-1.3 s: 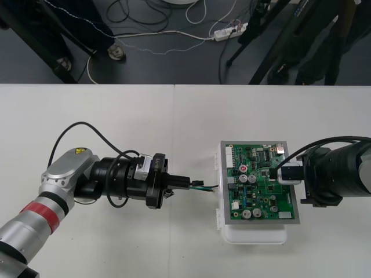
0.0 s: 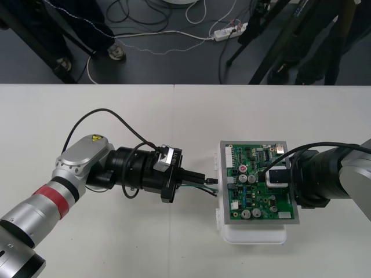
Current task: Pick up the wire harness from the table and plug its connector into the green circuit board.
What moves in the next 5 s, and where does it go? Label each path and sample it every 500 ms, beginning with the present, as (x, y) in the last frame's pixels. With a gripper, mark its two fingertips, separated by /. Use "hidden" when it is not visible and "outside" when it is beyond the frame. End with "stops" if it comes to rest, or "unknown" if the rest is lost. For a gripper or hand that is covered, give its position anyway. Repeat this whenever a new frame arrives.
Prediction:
wire harness: (193, 186) (196, 186) (198, 187) (198, 187) stops
robot's left gripper: (201, 185)/(201, 184) (208, 186)/(208, 185) (210, 190)/(210, 189) (210, 190)/(211, 189) (211, 189)/(211, 188) (211, 188)/(211, 188) (211, 189)/(211, 188) (211, 188)/(211, 187) (213, 188)/(213, 187) (213, 188)/(213, 188) (216, 188)/(216, 187)

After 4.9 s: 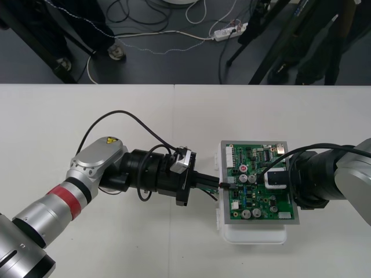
robot's left gripper: (215, 188)/(215, 187) (217, 188)/(217, 187) (218, 193)/(219, 179) (209, 199)/(214, 166) (174, 179)/(179, 144) (133, 157)/(139, 117) (136, 131)/(138, 84) (128, 124)/(130, 70) (127, 134)/(133, 79) (120, 133)/(125, 81) (120, 134)/(125, 81)
robot's right gripper: (292, 198)/(288, 162) (292, 198)/(288, 162) (292, 198)/(287, 162) (294, 198)/(288, 162) (305, 199)/(298, 162) (320, 173)/(314, 131) (308, 179)/(299, 130) (302, 170)/(293, 113) (314, 168)/(300, 110) (315, 168)/(301, 109) (315, 168)/(303, 106)

